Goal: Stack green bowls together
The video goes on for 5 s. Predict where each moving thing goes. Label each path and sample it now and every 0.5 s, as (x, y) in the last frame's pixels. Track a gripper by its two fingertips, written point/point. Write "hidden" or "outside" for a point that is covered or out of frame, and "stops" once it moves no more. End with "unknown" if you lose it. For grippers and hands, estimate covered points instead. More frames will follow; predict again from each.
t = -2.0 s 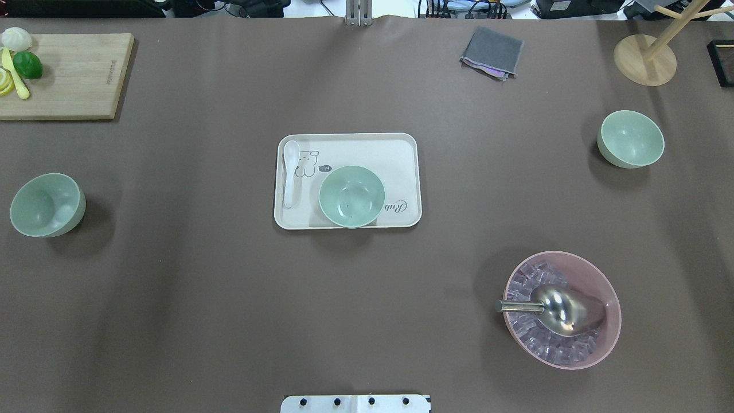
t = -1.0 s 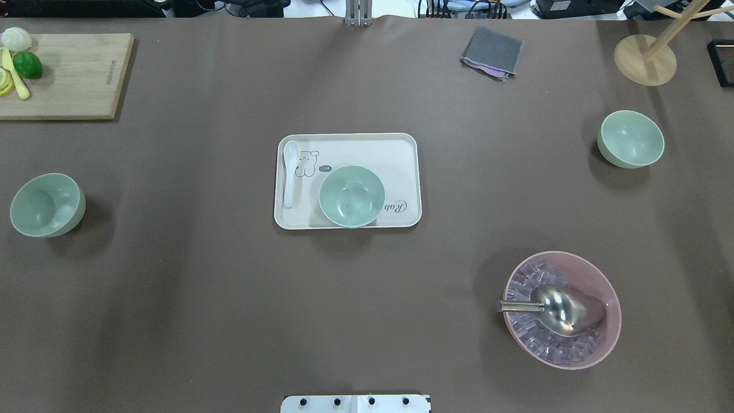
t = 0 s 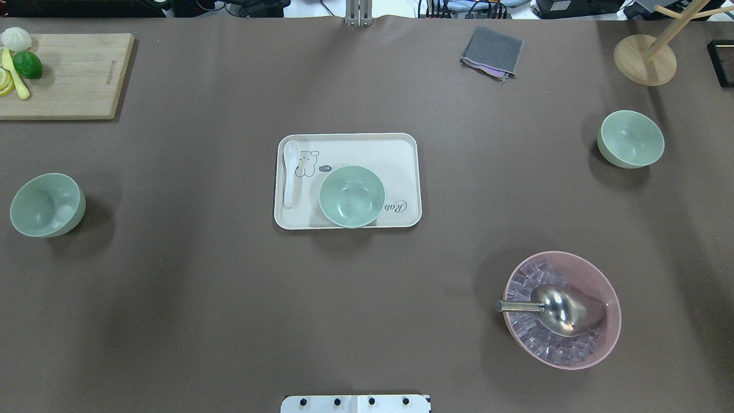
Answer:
green bowl: (47, 205) (47, 205) (47, 205) (47, 205) (47, 205) (47, 205) (49, 205) (51, 205) (52, 205) (59, 202) (99, 184)
robot's left gripper: outside outside outside outside/(6, 186) outside/(25, 198) (15, 194)/(28, 199) (22, 195)/(27, 197) (25, 193)/(29, 194) (26, 192)/(30, 194) (31, 190)/(33, 191) (65, 174)/(66, 174)
robot's right gripper: outside (725, 147)/outside (693, 158)/outside (690, 161)/(733, 151) stops

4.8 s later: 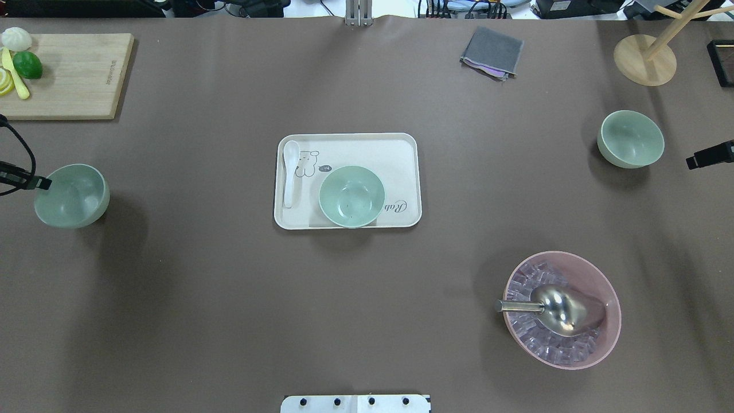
green bowl: (72, 196) (132, 168) (225, 157) (293, 166) (343, 182) (351, 192) stops
robot's left gripper: (47, 185)/(48, 185) (103, 162)/(104, 162) (200, 156)/(201, 156) (277, 171)/(279, 171) (312, 183)/(314, 183) (319, 194)/(320, 194) stops

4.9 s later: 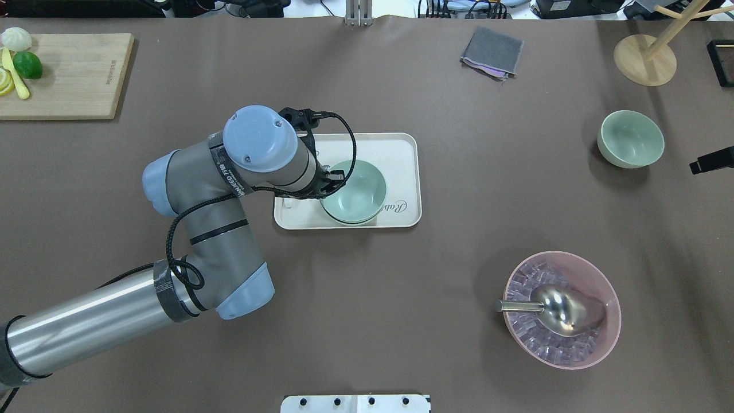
green bowl: (631, 139) (631, 139) (631, 139) (631, 139) (631, 139) (631, 139) (631, 139) (631, 139) (624, 136) (614, 132) (604, 128)
robot's left gripper: (321, 194)/(322, 193) (324, 193)/(325, 193) (311, 188)/(341, 184) (267, 179)/(309, 176) (109, 161)/(148, 170) outside/(0, 196) outside stops
robot's right gripper: (695, 168)/outside (695, 168)/outside (695, 168)/outside (696, 169)/outside (680, 154)/(721, 145) (666, 133)/(703, 128) (660, 134)/(691, 131) (651, 139)/(676, 137) (650, 144)/(668, 143) (654, 145)/(663, 144) (639, 129)/(641, 129)

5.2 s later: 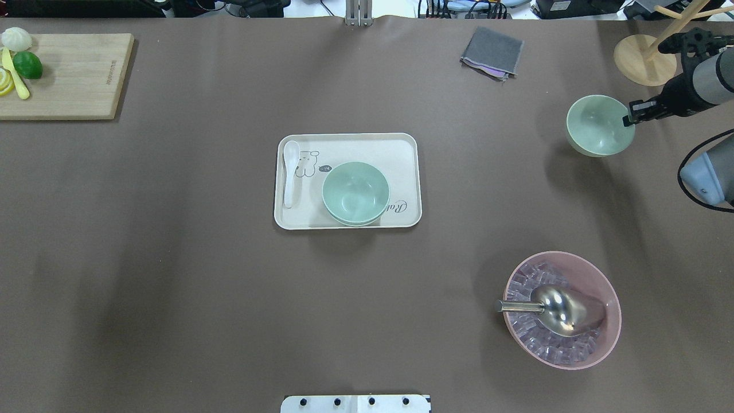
green bowl: (600, 126) (532, 120) (464, 141) (423, 157) (372, 171) (353, 180) (352, 184) stops
robot's right gripper: (622, 121)/(625, 120) (551, 115)/(553, 115) (483, 144)/(485, 144) (434, 164)/(436, 164) (394, 177)/(396, 178) (384, 179)/(386, 179) (384, 186)/(386, 186) (383, 192)/(386, 192) stops

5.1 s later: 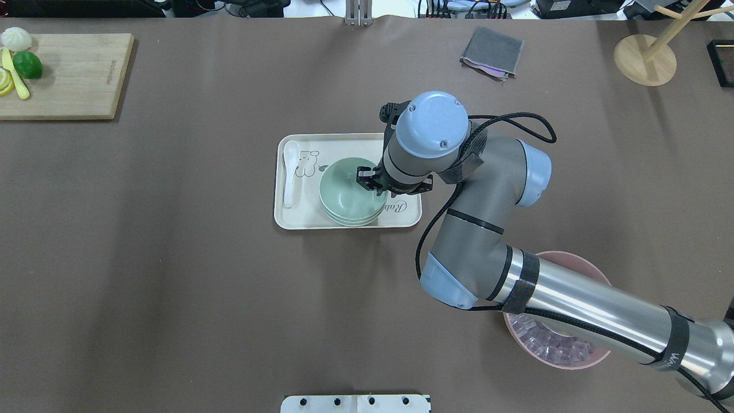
robot's right gripper: (381, 191)/(391, 192) (373, 172)/(414, 175) (451, 138)/(493, 136) (606, 133)/(649, 124) outside outside outside outside outside outside outside

